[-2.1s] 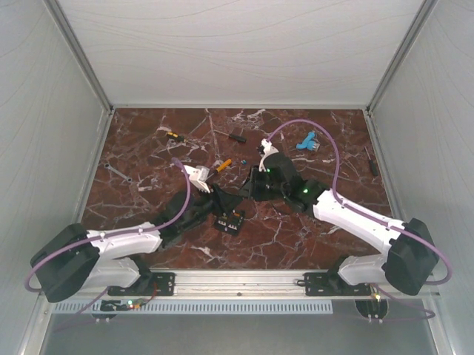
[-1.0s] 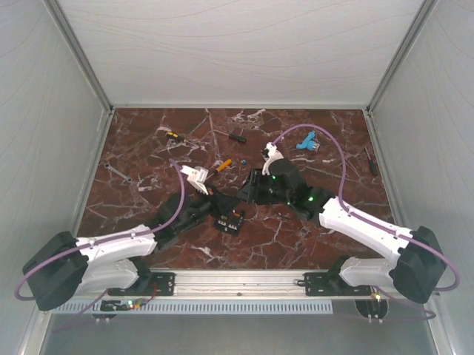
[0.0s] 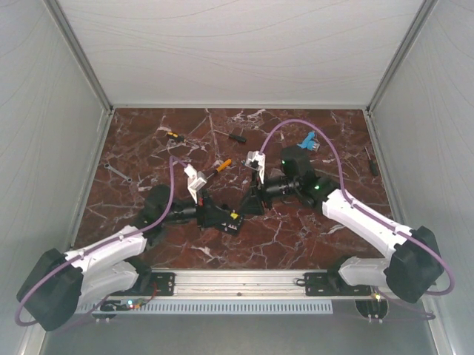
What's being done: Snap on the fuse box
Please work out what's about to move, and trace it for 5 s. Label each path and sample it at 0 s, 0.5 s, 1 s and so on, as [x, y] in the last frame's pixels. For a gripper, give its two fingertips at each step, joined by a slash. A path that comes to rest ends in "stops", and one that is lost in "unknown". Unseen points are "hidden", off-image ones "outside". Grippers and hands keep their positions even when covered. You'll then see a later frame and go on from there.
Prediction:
left gripper: [233, 214]/[231, 217] [233, 213]/[232, 217] [233, 212]/[232, 216] [225, 217]/[224, 220] [219, 219]/[218, 222] [218, 218]/[217, 221] [218, 215]/[217, 218] [220, 212]/[219, 215] stops

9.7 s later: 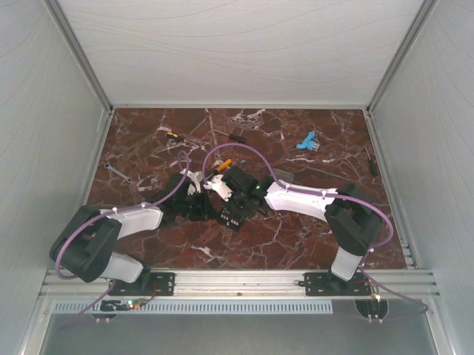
left gripper: [220, 214]/[219, 217] [220, 214]/[219, 217] [220, 214]/[219, 217] [220, 214]/[219, 217] [219, 213]/[218, 216] [217, 213]/[217, 216] [216, 213]/[215, 216] [216, 209]/[215, 212] [217, 205]/[216, 208] [219, 202]/[219, 205] [221, 203]/[220, 206]
right gripper: [235, 211]/[238, 213] [238, 209]/[242, 211] [238, 208]/[242, 210] [237, 208]/[241, 210] [235, 208]/[239, 210] [234, 208]/[237, 210] [234, 207]/[237, 209] [241, 200]/[245, 202] [247, 199]/[251, 200] [243, 211]/[247, 211] [235, 214]/[239, 214]

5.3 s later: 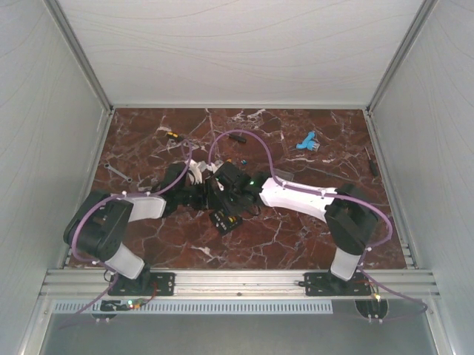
left gripper: [221, 204]/[221, 207] [220, 209]/[219, 211] [218, 211]/[217, 214] stops
right gripper: [229, 214]/[233, 214] [231, 217]/[235, 217] [231, 218]/[234, 218] stops

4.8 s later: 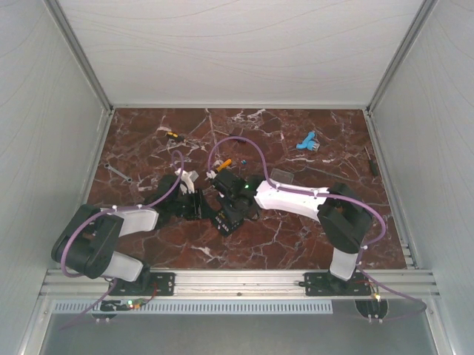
right gripper: [231, 221]/[234, 221] [231, 220]/[234, 220] [231, 220]/[234, 220] [231, 222]/[234, 222] [231, 221]/[234, 221] [233, 221]/[235, 221] [240, 189]/[245, 188] [239, 172]/[246, 170] [240, 168]/[246, 167] [241, 167]/[245, 166] [245, 171]/[248, 170]

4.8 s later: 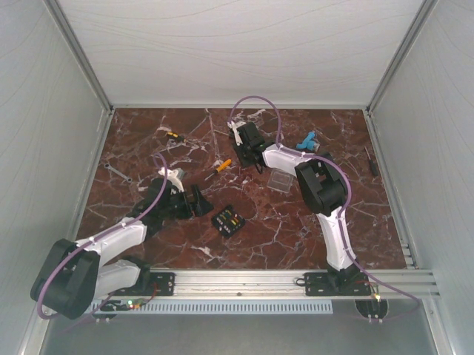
left gripper: [213, 206]/[213, 209] [215, 207]/[214, 210] [217, 206]/[216, 209] [222, 202]/[221, 205] [227, 199]/[226, 202] [231, 199]/[230, 202] [232, 200]/[230, 206] [230, 199]/[230, 203] [225, 201]/[225, 204] stops
right gripper: [242, 167]/[245, 166] [250, 177]/[253, 177] [251, 205]/[254, 205] [241, 204]/[244, 206] [233, 204]/[235, 206] [229, 204]/[231, 206] [229, 204]/[231, 206] [227, 204]/[230, 207] [235, 203]/[236, 207] [230, 200]/[232, 203] [229, 200]/[230, 204]

